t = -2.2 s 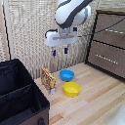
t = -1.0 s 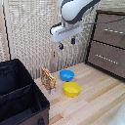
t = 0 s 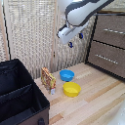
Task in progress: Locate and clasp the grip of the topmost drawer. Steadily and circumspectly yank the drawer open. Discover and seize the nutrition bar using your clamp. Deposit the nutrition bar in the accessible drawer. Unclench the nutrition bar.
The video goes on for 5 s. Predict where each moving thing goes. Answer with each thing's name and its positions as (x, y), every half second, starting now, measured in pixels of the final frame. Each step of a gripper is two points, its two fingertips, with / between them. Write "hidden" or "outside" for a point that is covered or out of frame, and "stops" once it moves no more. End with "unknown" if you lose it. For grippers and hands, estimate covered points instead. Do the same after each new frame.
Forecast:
gripper: (80, 38)/(72, 45) (83, 37)/(75, 46) (84, 35)/(78, 45) (85, 33)/(79, 44) (89, 29)/(84, 40) (99, 26)/(92, 38) (110, 27)/(103, 38) (117, 27)/(111, 38) (120, 28)/(114, 39) (118, 30)/(114, 37) (117, 31)/(116, 33)

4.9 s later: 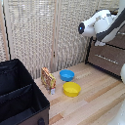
brown fabric drawer with metal handle: (112, 30) (110, 32) (106, 35) (104, 37) stops
gripper: (117, 30)/(116, 33) (110, 33)/(109, 34) (101, 35)/(101, 37) (95, 38)/(94, 40) (93, 35)/(91, 45) (83, 34)/(81, 45) (80, 33)/(77, 44) (78, 36)/(73, 47) (77, 40)/(71, 50) (77, 43)/(70, 52) (73, 48)/(64, 55)

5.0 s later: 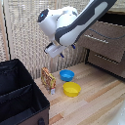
gripper: (73, 48)/(64, 55) (66, 54)/(55, 59) (57, 58)/(46, 61) (51, 63)/(40, 64) (49, 62)/(39, 63) (49, 56)/(37, 56) (50, 58)/(39, 57) (54, 64)/(43, 64) (56, 70)/(44, 71) (55, 73)/(45, 76) (55, 77)/(44, 80)

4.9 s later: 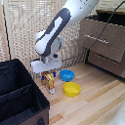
yellow nutrition bar box: (48, 81) (49, 81) (50, 72) (51, 62) (54, 50) (56, 31) (63, 15) (77, 7) (91, 0) (104, 0) (111, 0)
gripper: (55, 76)/(44, 79) (53, 77)/(46, 79) (50, 77)/(48, 77) (51, 63)/(48, 64) (55, 46)/(52, 47) (58, 29)/(54, 29) (60, 8)/(56, 9) outside outside outside outside

